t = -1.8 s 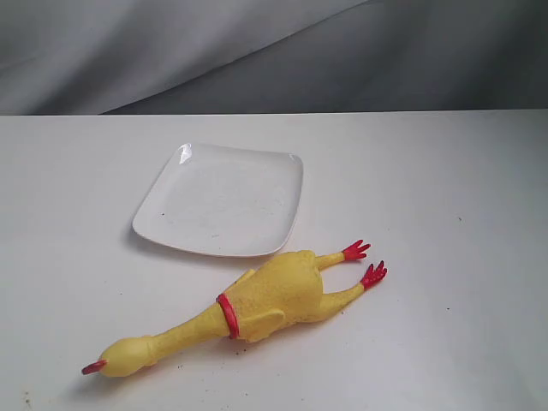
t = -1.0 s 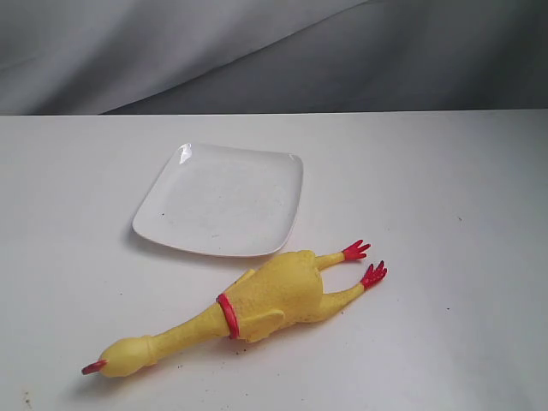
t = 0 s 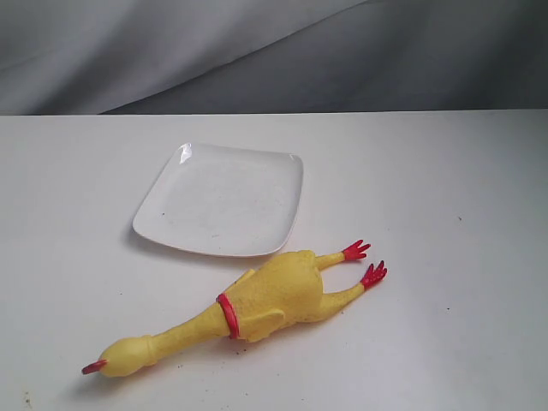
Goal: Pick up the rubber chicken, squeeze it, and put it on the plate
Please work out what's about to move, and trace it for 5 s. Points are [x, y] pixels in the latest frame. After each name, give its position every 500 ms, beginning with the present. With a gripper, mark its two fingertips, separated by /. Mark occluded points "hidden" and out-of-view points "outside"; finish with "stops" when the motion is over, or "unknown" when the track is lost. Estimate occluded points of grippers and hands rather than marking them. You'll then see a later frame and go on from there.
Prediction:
yellow rubber chicken: [247, 309] [247, 309] [247, 309] [247, 309] [247, 309] [269, 245] [275, 197] [262, 185] [258, 187] stops
robot's right gripper: outside outside outside [352, 251]/[357, 229] [327, 329]/[331, 282] [331, 294]/[332, 274] [368, 207]/[370, 197] [359, 203]/[362, 192] [355, 202]/[357, 193] [353, 202]/[356, 193] [350, 202]/[352, 193]

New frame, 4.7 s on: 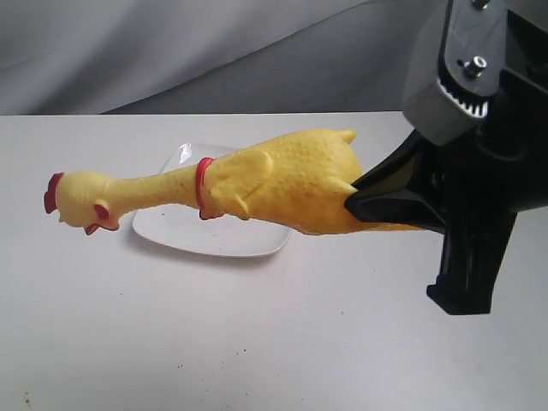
yellow rubber chicken: [257, 187] [256, 188] [256, 189] [255, 194] [262, 211] [260, 207] [263, 214] [262, 216] [260, 205] [261, 229] [262, 225]
robot's left gripper: outside outside/[31, 141] [158, 123]/[190, 220] [194, 123]/[223, 215] [222, 157]/[237, 198] [224, 156]/[240, 202] [219, 133]/[259, 228] [228, 162]/[246, 215] [209, 138]/[252, 232] [228, 176]/[241, 213] [206, 146]/[250, 241]
robot's right gripper: [352, 202]/[354, 193] [349, 202]/[352, 193] [343, 202]/[346, 193] [340, 211]/[342, 202] [340, 216]/[343, 207] [341, 218]/[343, 209] [339, 215]/[342, 208] [342, 223]/[344, 215] [341, 218]/[343, 211] [342, 223]/[344, 215] [340, 219]/[342, 211]

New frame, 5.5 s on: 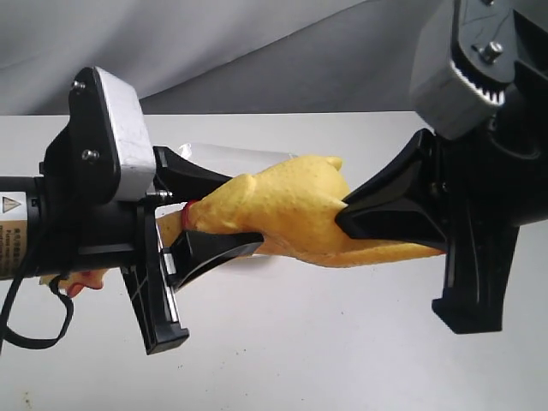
yellow rubber chicken: [264, 221] [260, 205] [265, 144] [250, 162] [231, 182] [237, 174] [234, 193] [232, 206] stops
robot's left gripper: [211, 163]/[236, 209] [215, 167]/[237, 211] outside/[204, 85] outside/[46, 13] outside/[47, 15] outside/[46, 15] outside/[46, 15] outside/[37, 11] outside/[3, 5] outside outside
robot's right gripper: [340, 219]/[342, 212] [340, 220]/[343, 212] [314, 161]/[317, 156] [274, 178]/[276, 174] [259, 196]/[261, 192] [261, 190]/[263, 186] [260, 213]/[271, 196] [269, 157]/[290, 132] [357, 20]/[357, 20] outside outside

